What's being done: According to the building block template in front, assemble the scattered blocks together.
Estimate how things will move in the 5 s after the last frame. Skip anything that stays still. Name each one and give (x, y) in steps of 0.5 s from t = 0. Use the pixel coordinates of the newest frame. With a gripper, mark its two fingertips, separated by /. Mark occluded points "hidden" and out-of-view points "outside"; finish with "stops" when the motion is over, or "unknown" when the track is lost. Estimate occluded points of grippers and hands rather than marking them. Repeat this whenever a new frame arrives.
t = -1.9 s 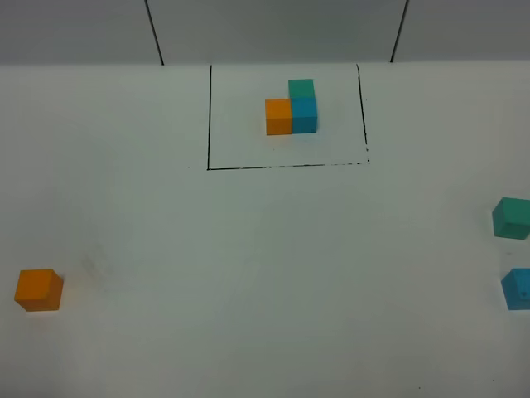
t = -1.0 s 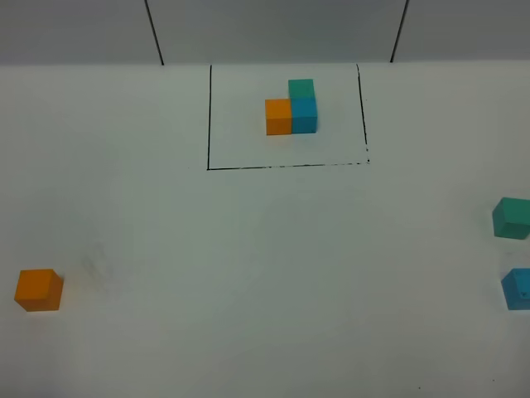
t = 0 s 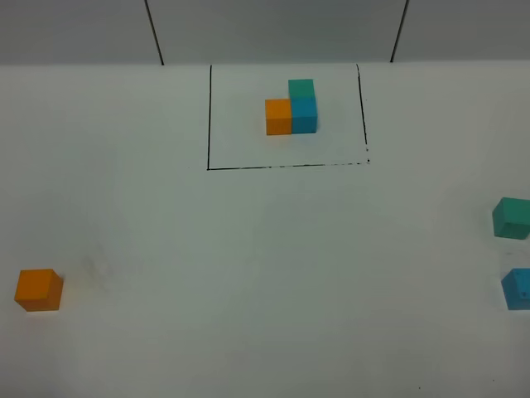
orange block: (39, 290) (39, 290) (39, 290) (39, 290) (39, 290) (39, 290) (39, 290) (38, 289) (114, 256) (210, 215) (254, 215)
left gripper: outside outside outside (21, 294)/(0, 297) (44, 294)/(0, 296) (63, 297)/(0, 300) (65, 307)/(5, 309) (54, 309)/(13, 310) (122, 276)/(99, 267) (211, 235)/(204, 214) (251, 237)/(250, 211)

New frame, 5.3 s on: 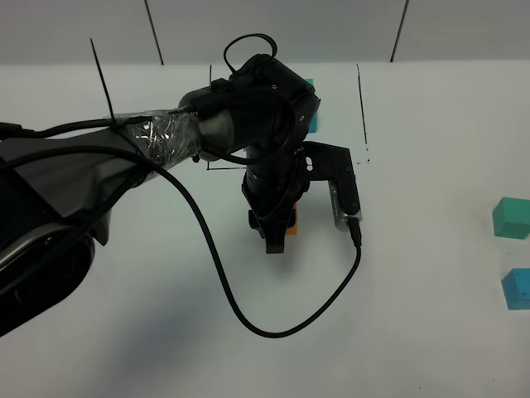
orange block: (281, 216) (278, 239) stops
left gripper: (276, 240)/(277, 211) (281, 263)/(277, 233) (281, 264)/(277, 234) (249, 216)/(239, 193) (225, 180)/(211, 162) outside outside outside outside outside outside

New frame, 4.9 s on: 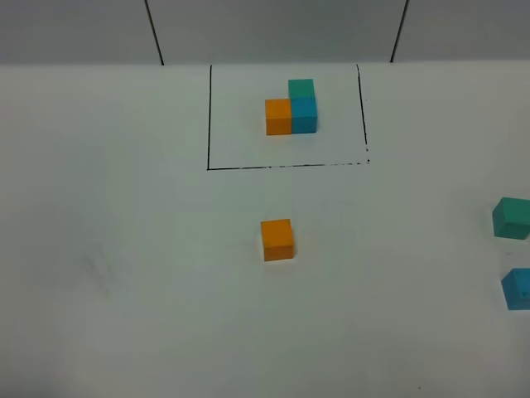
blue block: (521, 289) (521, 289) (521, 289) (521, 289) (521, 289) (519, 288) (463, 257) (388, 233) (340, 234) (321, 232) (309, 237)
right gripper: outside outside outside outside (493, 290)/(528, 282) (502, 302)/(528, 287) (465, 277)/(475, 254) (402, 251)/(398, 224) (357, 248)/(347, 224) (337, 247)/(327, 222) (325, 252)/(316, 226)

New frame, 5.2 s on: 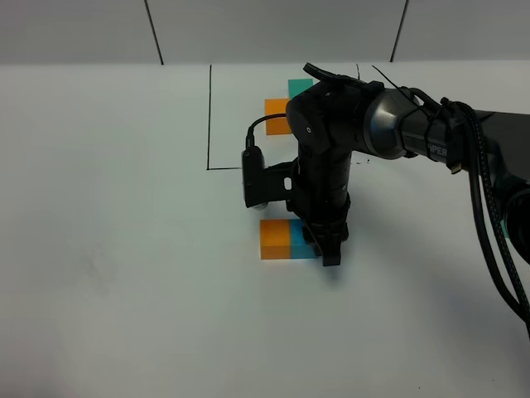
green block: (513, 218) (513, 218) (513, 218) (513, 218) (513, 218) (513, 218) (513, 218) (482, 194) (426, 166) (374, 180) (323, 193)
right gripper: (320, 255)/(311, 228) (318, 255)/(310, 228) (319, 262)/(310, 222) (350, 235)/(379, 189) (436, 188)/(487, 171) (482, 190)/(528, 194) (484, 211)/(528, 216) (462, 192)/(499, 193) (406, 165)/(443, 164) (357, 180)/(391, 178) (307, 194)/(339, 192)

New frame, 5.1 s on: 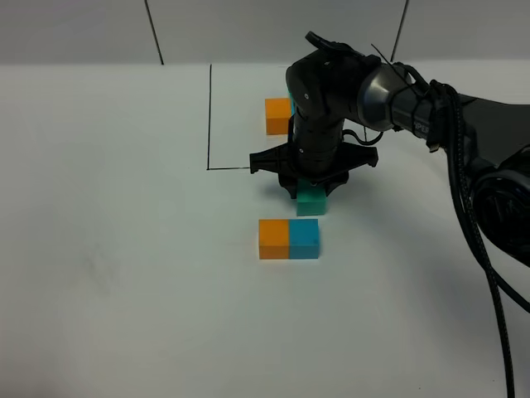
green block: (311, 197) (309, 198) (308, 200) (304, 204) (303, 208) (305, 209) (304, 212) stops
right gripper: (295, 197)/(326, 195) (293, 200)/(325, 198) (292, 201)/(324, 200) (289, 205)/(320, 203) (288, 209)/(319, 208) (289, 212)/(320, 211) (289, 216)/(320, 214) (287, 216)/(319, 215) (287, 216)/(318, 214) (277, 216)/(323, 212) (298, 162)/(370, 159)

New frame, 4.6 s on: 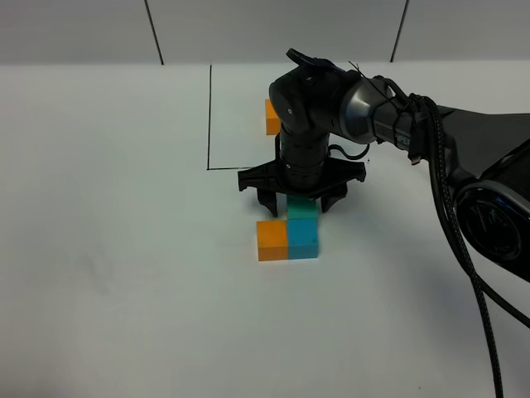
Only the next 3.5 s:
right gripper: (276, 216)/(324, 211) (305, 155)/(379, 152) (406, 144)/(471, 146) (482, 180)/(524, 187) outside outside outside outside

